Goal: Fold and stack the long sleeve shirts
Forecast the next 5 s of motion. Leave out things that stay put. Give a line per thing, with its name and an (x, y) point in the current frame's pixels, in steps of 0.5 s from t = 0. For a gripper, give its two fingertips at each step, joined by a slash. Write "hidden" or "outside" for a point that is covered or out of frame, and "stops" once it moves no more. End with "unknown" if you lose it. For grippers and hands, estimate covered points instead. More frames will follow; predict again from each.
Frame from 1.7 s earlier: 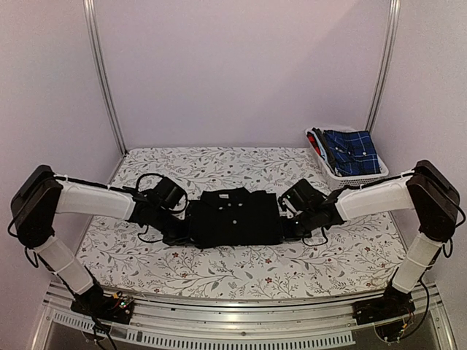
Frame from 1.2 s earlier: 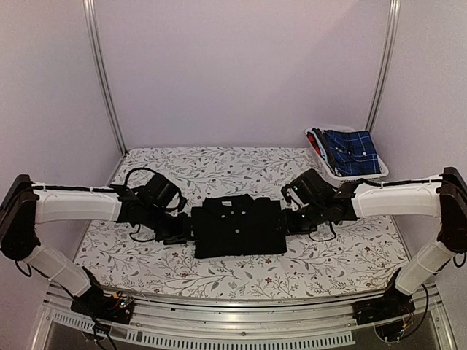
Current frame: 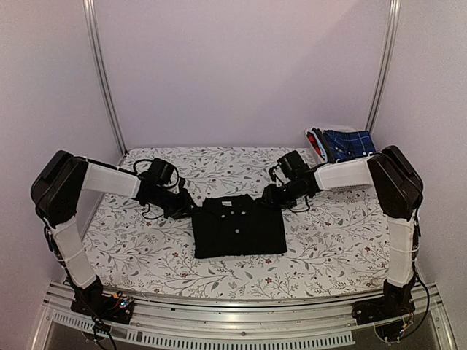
black button-up shirt: (239, 226) (238, 223) (238, 220) (239, 221) (239, 222) (239, 222) (239, 222) (239, 222) (239, 222) (236, 224) (192, 237)
robot's left gripper: (193, 214)/(199, 210) (201, 204)/(201, 204) (206, 195)/(206, 195) (211, 200)/(211, 200) (196, 194)/(206, 191) (212, 208)/(219, 207) (214, 231)/(220, 230) (229, 226)/(236, 225) (246, 218)/(258, 218) (245, 227)/(257, 228) (200, 242)/(213, 242)
robot's right gripper: (260, 204)/(272, 205) (264, 204)/(264, 204) (266, 189)/(266, 189) (277, 201)/(277, 201) (282, 205)/(293, 205) (263, 198)/(273, 198) (268, 211)/(278, 210) (270, 201)/(284, 201) (282, 206)/(302, 208) (289, 199)/(311, 201) (286, 198)/(309, 200)

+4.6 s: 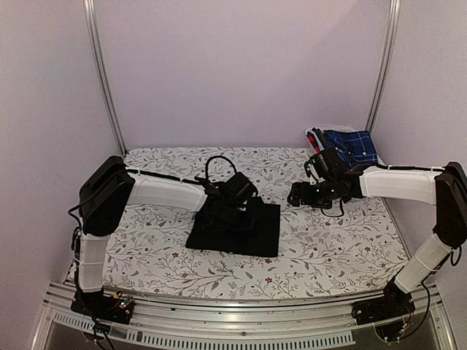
black button-up shirt: (234, 225) (178, 242) (156, 248) (156, 248) (148, 247) (140, 243) (137, 242) (130, 241) (119, 242) (113, 243) (112, 244)
robot's left gripper: (240, 229)/(253, 230) (181, 245)/(194, 245) (172, 235)/(188, 233) (194, 266)/(206, 267) (173, 275)/(184, 274) (167, 258)/(178, 255) (186, 242)/(198, 241) (177, 232)/(187, 230) (159, 233)/(169, 230) (153, 232)/(163, 229) (163, 214)/(177, 210)
robot's right gripper: (289, 199)/(311, 202) (283, 197)/(306, 199) (280, 197)/(304, 198) (280, 197)/(304, 198) (280, 201)/(303, 202) (279, 201)/(302, 202) (280, 199)/(303, 200) (282, 199)/(305, 200) stops

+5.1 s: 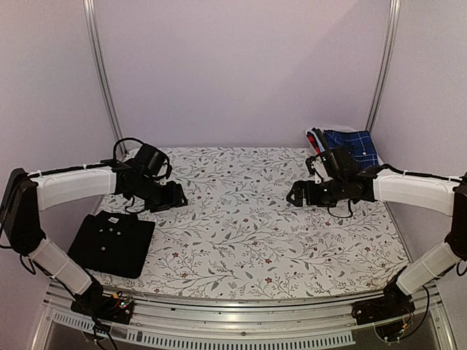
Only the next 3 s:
robot's left gripper: (170, 207)/(187, 203) (186, 179)/(210, 175) (181, 158)/(206, 155) (177, 144)/(202, 141) stops
robot's right gripper: (287, 198)/(311, 200) (278, 178)/(304, 180) (283, 155)/(309, 161) (300, 131)/(328, 141) (303, 131)/(331, 139) (301, 130)/(330, 137) (301, 130)/(329, 136)

